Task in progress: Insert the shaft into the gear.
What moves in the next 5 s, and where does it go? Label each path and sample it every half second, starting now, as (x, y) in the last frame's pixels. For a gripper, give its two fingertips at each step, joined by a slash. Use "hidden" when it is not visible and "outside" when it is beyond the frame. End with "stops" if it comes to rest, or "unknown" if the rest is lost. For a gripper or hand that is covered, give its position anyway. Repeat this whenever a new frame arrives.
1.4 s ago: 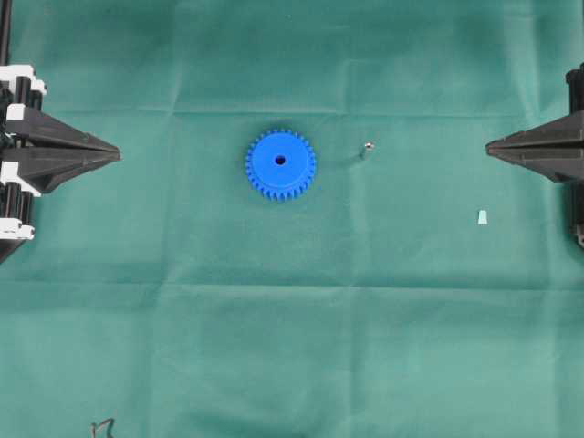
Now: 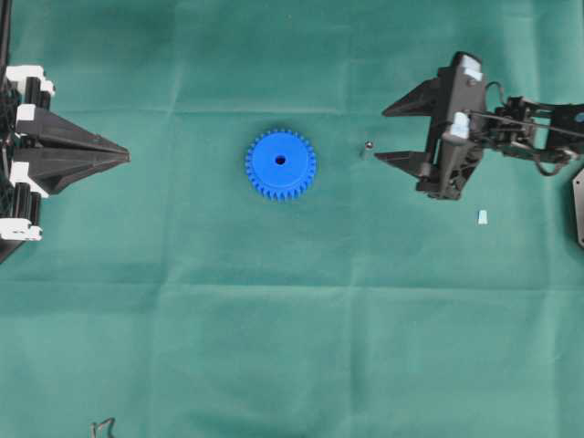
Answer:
small metal shaft: (367, 150) (367, 150) (367, 146) (365, 138) (352, 135) (324, 138) (296, 141) (279, 146) (280, 153) (280, 158) (280, 160)
robot's right gripper: (357, 154)/(370, 108) (346, 157)/(359, 115) (348, 141)/(351, 131) (348, 142)/(352, 131) (353, 132)/(356, 120) (330, 136)/(333, 125) (261, 144)/(263, 132) (259, 146)/(261, 135) (262, 159)/(264, 148) (263, 159)/(265, 149) (259, 177)/(271, 125)

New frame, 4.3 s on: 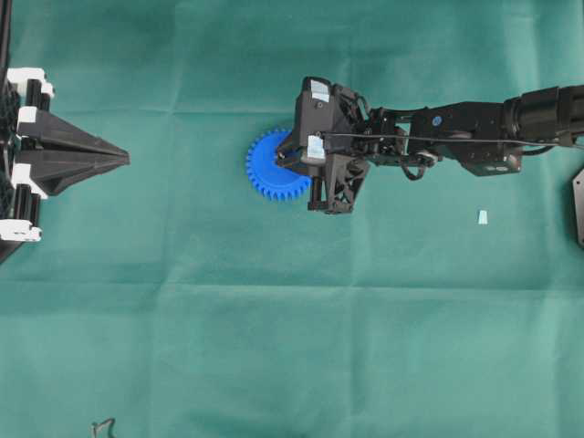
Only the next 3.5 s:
robot's right gripper: (262, 160)/(264, 149) (262, 167)/(267, 143) (259, 178)/(271, 125) (261, 167)/(272, 108) (314, 160)/(324, 95) (434, 158)/(442, 85) (474, 159)/(482, 87) (472, 160)/(479, 89)

